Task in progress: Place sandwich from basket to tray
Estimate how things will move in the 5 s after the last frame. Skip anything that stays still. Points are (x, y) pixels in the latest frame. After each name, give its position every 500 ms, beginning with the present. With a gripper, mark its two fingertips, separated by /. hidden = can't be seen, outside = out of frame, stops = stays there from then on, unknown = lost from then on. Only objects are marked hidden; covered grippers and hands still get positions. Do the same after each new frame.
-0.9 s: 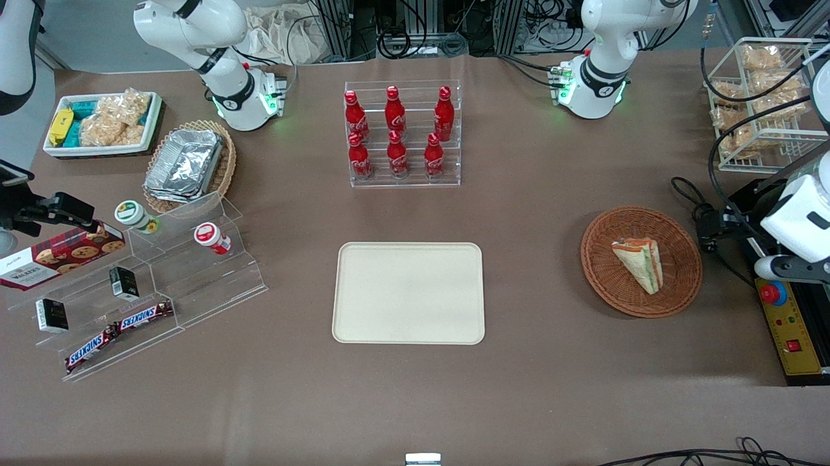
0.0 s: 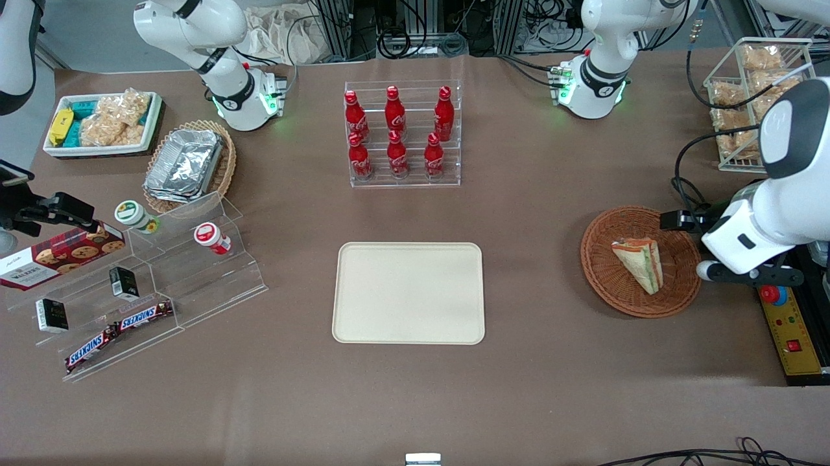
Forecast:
triangular sandwich: (641, 264) (641, 264) (641, 264) (641, 264) (641, 267) (625, 260) (609, 253) hidden hidden hidden (454, 290)
gripper: (665, 230)/(715, 233) (650, 263)/(691, 257) (638, 271)/(673, 260) (628, 270)/(655, 259) (636, 269)/(648, 264) (657, 255)/(669, 251) (621, 252)/(631, 251) (493, 270)/(501, 271) (458, 287)/(465, 288) (450, 289)/(465, 291) (456, 278)/(494, 281)

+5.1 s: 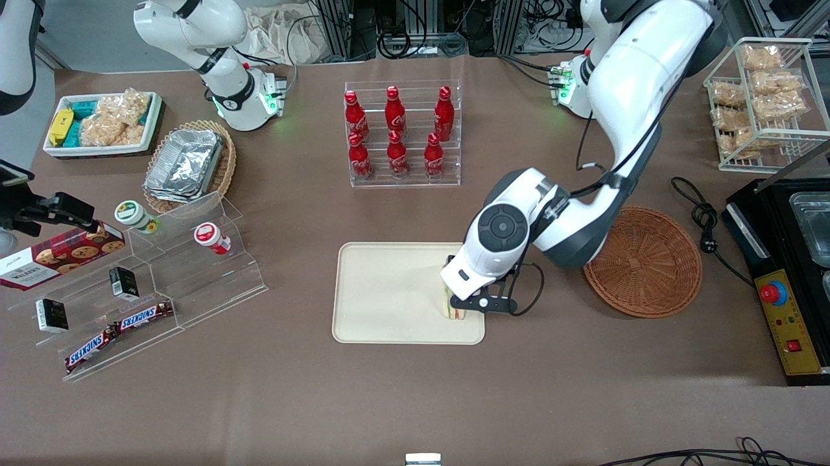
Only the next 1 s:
gripper: (458, 277)/(497, 279) (513, 273)/(559, 273) (618, 247)/(673, 253)

